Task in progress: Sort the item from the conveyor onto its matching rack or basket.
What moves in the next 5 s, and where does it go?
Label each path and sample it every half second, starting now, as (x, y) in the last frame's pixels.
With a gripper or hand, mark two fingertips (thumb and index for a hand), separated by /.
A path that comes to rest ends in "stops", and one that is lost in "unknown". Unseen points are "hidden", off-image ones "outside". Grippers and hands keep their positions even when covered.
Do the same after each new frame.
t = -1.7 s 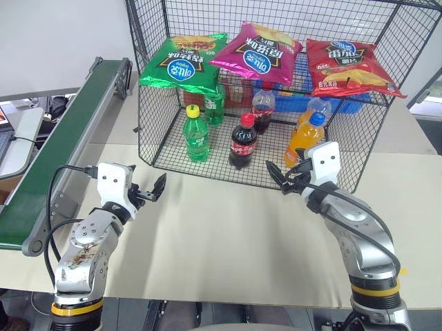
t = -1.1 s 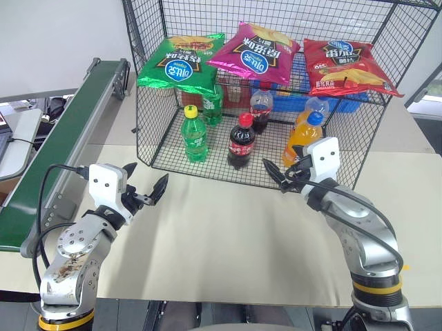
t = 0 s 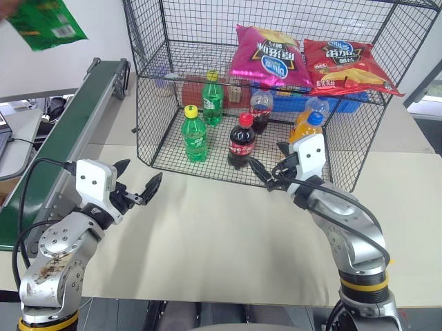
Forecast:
green chip bag: (41, 17) (64, 40) (88, 63) (93, 77) (78, 93) (62, 115) (47, 141) (30, 174) (22, 194) (28, 182) (58, 112)
left gripper: (130, 159)/(162, 172) (92, 160)/(127, 165) (55, 160)/(92, 157) (45, 162)/(81, 154) (53, 164)/(88, 157) outside outside outside outside outside (50, 90)/(49, 80)
right gripper: (248, 157)/(277, 143) (230, 151)/(255, 130) (212, 144)/(233, 117) (199, 142)/(218, 112) (197, 142)/(218, 113) (186, 145)/(202, 109) (176, 146)/(186, 104) (175, 144)/(187, 102) (175, 142)/(187, 100) (176, 140)/(189, 97) (184, 130)/(201, 88)
human hand: (15, 6)/(17, 0) (15, 41)/(22, 34) (15, 76)/(27, 68) (36, 87)/(57, 66) outside outside outside outside outside outside outside

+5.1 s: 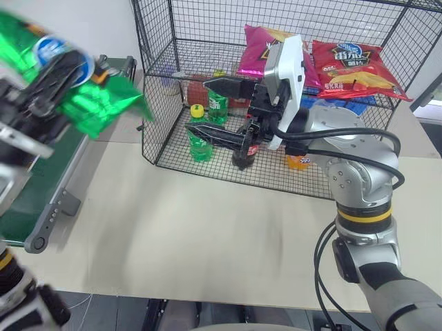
green chip bag: (69, 77) (152, 39) (182, 35) (181, 35) (183, 28) (172, 43) (169, 69) (180, 72) (183, 66) (187, 64) (191, 61)
left gripper: (79, 61)/(79, 52) (132, 17)/(131, 15) (158, 2)/(157, 0) (161, 1)/(161, 0) (166, 0)/(166, 0) (168, 27)/(169, 22) (171, 71)/(172, 63) (177, 79)/(178, 71) (178, 59)/(179, 50) (180, 62)/(183, 39) (183, 65)/(187, 28)
right gripper: (184, 126)/(203, 84) (209, 84)/(242, 47) (222, 66)/(261, 30) (223, 65)/(263, 30) (223, 62)/(264, 30) (222, 60)/(264, 28) (219, 61)/(260, 30) (220, 61)/(262, 30) (221, 62)/(261, 30) (220, 65)/(260, 31) (219, 67)/(258, 32)

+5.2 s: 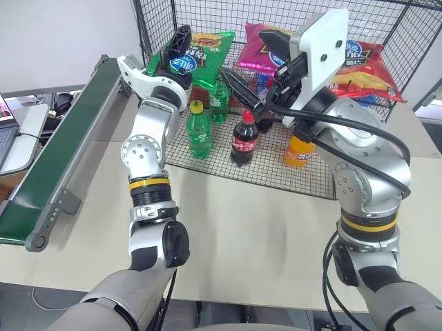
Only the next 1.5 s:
left gripper: (182, 67)/(187, 26) (179, 75)/(186, 36) (176, 114)/(182, 92) (164, 112)/(171, 91)
right gripper: (218, 68)/(258, 32) (213, 71)/(253, 37) (212, 72)/(250, 39) (212, 73)/(251, 40)

